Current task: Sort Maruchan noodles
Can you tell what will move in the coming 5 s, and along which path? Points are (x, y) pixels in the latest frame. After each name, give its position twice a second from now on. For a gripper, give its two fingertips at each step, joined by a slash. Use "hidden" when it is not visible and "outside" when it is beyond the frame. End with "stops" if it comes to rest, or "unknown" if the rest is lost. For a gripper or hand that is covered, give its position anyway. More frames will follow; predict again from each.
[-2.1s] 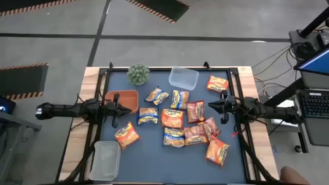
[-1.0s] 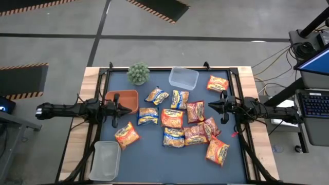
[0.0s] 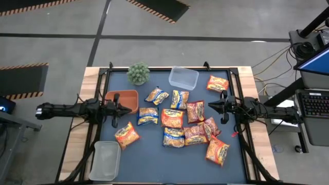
robot's left gripper: (132, 110)/(132, 110) (130, 104)/(130, 104) (123, 96)/(123, 96) (127, 95)/(127, 95) (140, 106)/(140, 106) (149, 114)/(149, 114) (160, 118)/(160, 118) (164, 120)/(164, 120) (164, 121)/(164, 121) (168, 119)/(168, 119) (170, 107)/(170, 107)
robot's right gripper: (207, 106)/(207, 106) (207, 110)/(207, 110) (207, 112)/(207, 112) (198, 109)/(198, 108) (185, 112)/(186, 111) (185, 121)/(185, 121) (185, 118)/(186, 118) (185, 117)/(186, 116) (184, 116)/(184, 116) (185, 114)/(185, 114) (186, 102)/(192, 98)

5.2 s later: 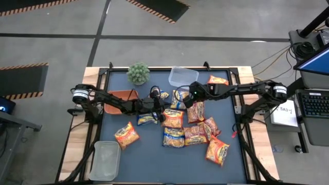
blue noodle packet: (179, 100) (179, 100) (179, 100) (178, 100) (177, 100) (174, 101) (170, 100) (169, 96) (178, 88) (188, 80) (193, 76)
robot's left gripper: (171, 104)/(171, 104) (176, 106)/(176, 106) (173, 104)/(173, 104) (173, 105)/(173, 105) (173, 107)/(173, 107) (168, 107)/(168, 107) (154, 106)/(154, 106) (147, 104)/(147, 104) (145, 101)/(145, 101) stops
robot's right gripper: (185, 99)/(192, 94) (187, 98)/(194, 94) (184, 98)/(190, 95) (174, 100)/(178, 98) (175, 100)/(176, 99) (174, 98)/(175, 97) (172, 101)/(172, 100) (167, 90)/(168, 89) (175, 71)/(176, 71) (181, 65)/(182, 65) (192, 71)/(193, 71)

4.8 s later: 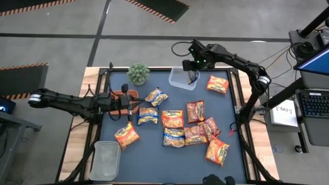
robot's left gripper: (145, 100)/(145, 100) (145, 100)/(145, 100) (145, 100)/(145, 100) (145, 100)/(145, 100) (145, 100)/(145, 100) (145, 100)/(145, 100) (145, 100)/(145, 100) (145, 100)/(145, 100) (145, 100)/(145, 100) (145, 100)/(145, 100) (149, 107)/(149, 107)
robot's right gripper: (192, 70)/(193, 70) (191, 72)/(193, 72) (191, 73)/(193, 73) (192, 73)/(193, 73) (192, 74)/(193, 73) (192, 71)/(193, 71) (193, 70)/(193, 70) (194, 69)/(194, 69) (196, 66)/(197, 66) (185, 85)/(185, 85) (184, 103)/(184, 103)

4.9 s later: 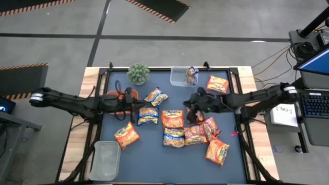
orange noodle packet: (127, 136) (127, 136) (127, 136) (127, 136) (127, 136) (127, 136) (127, 136) (127, 136) (127, 136) (131, 137) (139, 140)
robot's left gripper: (147, 104)/(147, 104) (146, 122)/(146, 122) (139, 139)/(139, 139) (139, 135)/(140, 142) (139, 133)/(140, 140) (138, 134)/(139, 138) (140, 138)/(141, 138) (154, 143)/(154, 143) (157, 141)/(157, 141) (134, 132)/(134, 134) (138, 135)/(138, 137)
robot's right gripper: (183, 103)/(184, 102) (189, 101)/(189, 100) stops

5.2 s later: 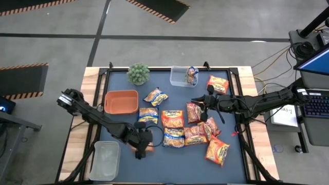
orange noodle packet: (142, 141) (142, 141) (143, 141) (142, 141) (142, 141) (143, 142) (144, 141) (145, 140) (146, 138) (139, 124) (130, 105)
robot's left gripper: (149, 141)/(149, 142) (142, 137)/(143, 140) (139, 125)/(141, 134) (138, 127)/(140, 133) (137, 128)/(139, 135) (140, 134)/(141, 140) (140, 138)/(141, 138) (143, 140)/(143, 140) (143, 136)/(143, 136) (127, 103)/(127, 103) (119, 96)/(119, 96)

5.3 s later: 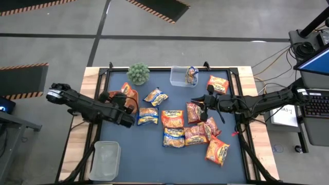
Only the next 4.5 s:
orange noodle packet: (125, 94) (123, 97) (121, 100) stops
robot's left gripper: (121, 95)/(121, 95) (123, 97)/(124, 98) (126, 100)/(129, 101) (127, 102)/(130, 104) (134, 106)/(137, 112) (146, 117)/(147, 122) (147, 116)/(147, 121) (151, 103)/(152, 109) (150, 98)/(151, 103) (152, 99)/(152, 102)
robot's right gripper: (191, 101)/(191, 100) (191, 101)/(191, 100) (191, 101)/(191, 100) (191, 101)/(191, 100) (191, 101)/(191, 100) (189, 103)/(189, 102) (182, 106)/(182, 106) (182, 105)/(182, 104) (179, 97)/(179, 97) (169, 102)/(169, 102)

